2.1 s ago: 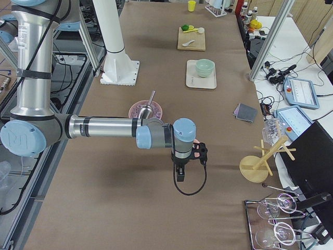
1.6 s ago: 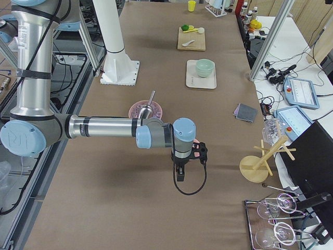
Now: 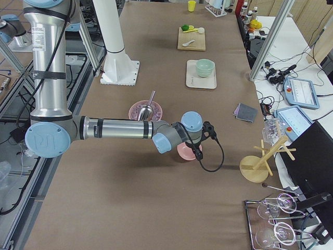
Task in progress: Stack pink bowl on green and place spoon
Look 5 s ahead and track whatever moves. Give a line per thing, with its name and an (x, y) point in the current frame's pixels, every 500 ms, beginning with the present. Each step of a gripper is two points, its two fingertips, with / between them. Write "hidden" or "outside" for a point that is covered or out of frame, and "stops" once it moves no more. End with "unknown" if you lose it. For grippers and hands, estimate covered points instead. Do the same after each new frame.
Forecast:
small pink bowl: (189, 149) (189, 149) (189, 149) (189, 149) (191, 147) (192, 144) (195, 131) (202, 101) (209, 71) (209, 65) (207, 63)
robot's right gripper: (190, 143)/(197, 157) (185, 151)/(192, 165) (186, 153)/(192, 167) (187, 151)/(193, 165) (187, 153)/(192, 165) (190, 158)/(191, 158) (202, 144)/(202, 144) (208, 110)/(208, 111) (209, 78)/(209, 78) (207, 64)/(207, 65) (206, 66)/(206, 67)

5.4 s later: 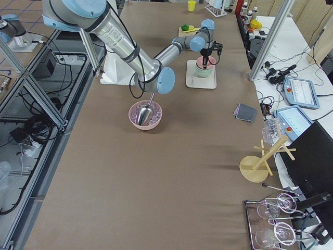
robot's left gripper: outside outside outside outside outside (194, 2)/(195, 5) (197, 19)/(201, 22) (196, 30)/(201, 34) (193, 36)/(198, 41) (190, 40)/(195, 45) (191, 43)/(193, 45)
robot's right gripper: (205, 68)/(205, 69) (203, 69)/(203, 70) (203, 70)/(203, 70) (205, 68)/(204, 73) (209, 76)/(209, 85) (218, 89)/(221, 99) (225, 116)/(231, 130) (215, 150)/(221, 168) (197, 170)/(201, 191) (194, 172)/(198, 193) (193, 173)/(197, 193)

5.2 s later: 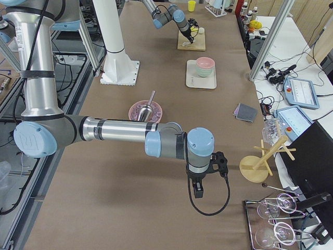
white spoon: (188, 43) (190, 42) (198, 46) (207, 52) (205, 58) (206, 61) stops
robot's left gripper: (192, 44)/(192, 44) (193, 43)/(193, 43) (202, 44)/(203, 44) (212, 52)/(213, 52) (209, 58)/(210, 58) (206, 59)/(209, 60) (201, 55)/(210, 58) (192, 37)/(196, 43) (194, 15)/(194, 22) outside/(192, 1) outside

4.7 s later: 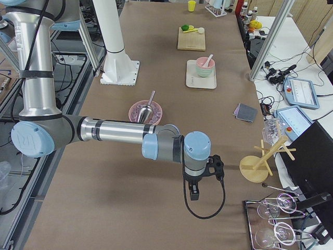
robot's right gripper: (190, 175)/(193, 196) (191, 174)/(194, 195) (190, 174)/(194, 195) (190, 177)/(193, 198) (192, 179)/(197, 200) (192, 165)/(196, 185) (182, 173)/(185, 193) (177, 175)/(180, 194) (179, 168)/(181, 187) (176, 166)/(178, 185) (173, 167)/(175, 187)

